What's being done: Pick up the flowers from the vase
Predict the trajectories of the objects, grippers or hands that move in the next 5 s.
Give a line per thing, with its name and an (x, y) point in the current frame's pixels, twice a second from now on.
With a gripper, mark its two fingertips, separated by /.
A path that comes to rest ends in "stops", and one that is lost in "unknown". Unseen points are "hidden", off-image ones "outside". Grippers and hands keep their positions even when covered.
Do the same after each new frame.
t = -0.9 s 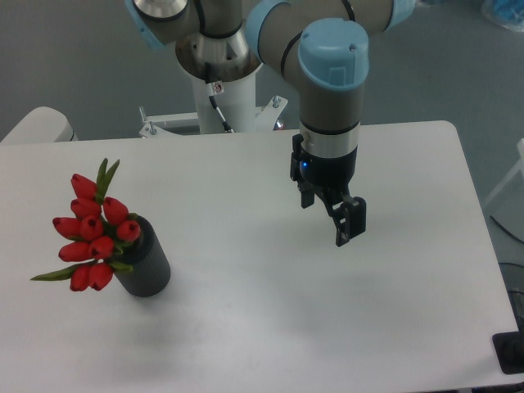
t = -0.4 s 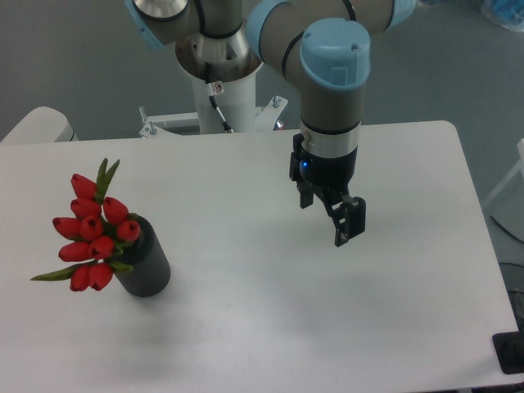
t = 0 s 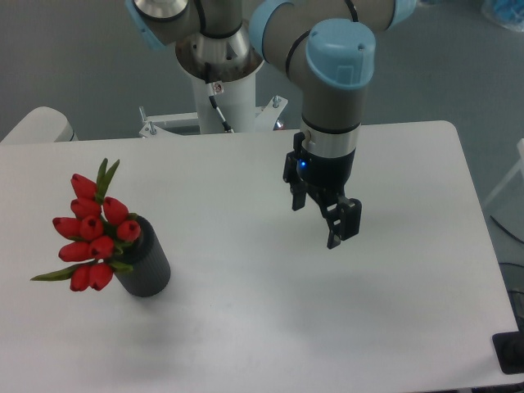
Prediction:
gripper: (334, 244)/(302, 209) (300, 247)/(263, 213) (237, 229)/(199, 194) (187, 221)/(153, 184) (152, 242)/(123, 202) (135, 249)/(109, 207) (129, 253)/(104, 211) (121, 252)/(103, 221) (116, 250)/(105, 230) stops

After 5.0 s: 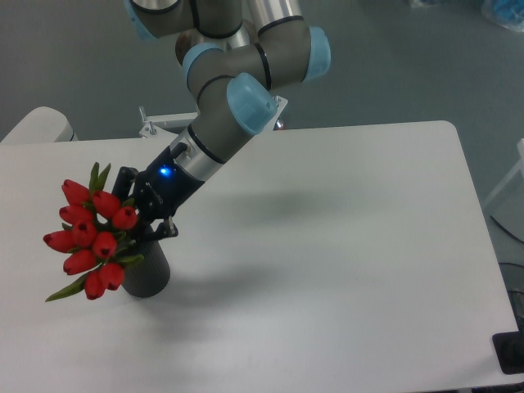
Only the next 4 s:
red tulip bouquet: (94, 234) (88, 221) (80, 203) (81, 186) (121, 178) (238, 211) (306, 238) (327, 241) (329, 238)
gripper: (118, 248)/(108, 232) (108, 239)/(96, 223) (98, 221)/(85, 205) (95, 207)/(80, 190) (119, 196)/(101, 179) (246, 235)/(226, 222) (308, 262)/(288, 250) (324, 263)/(304, 251) (324, 255)/(303, 244)

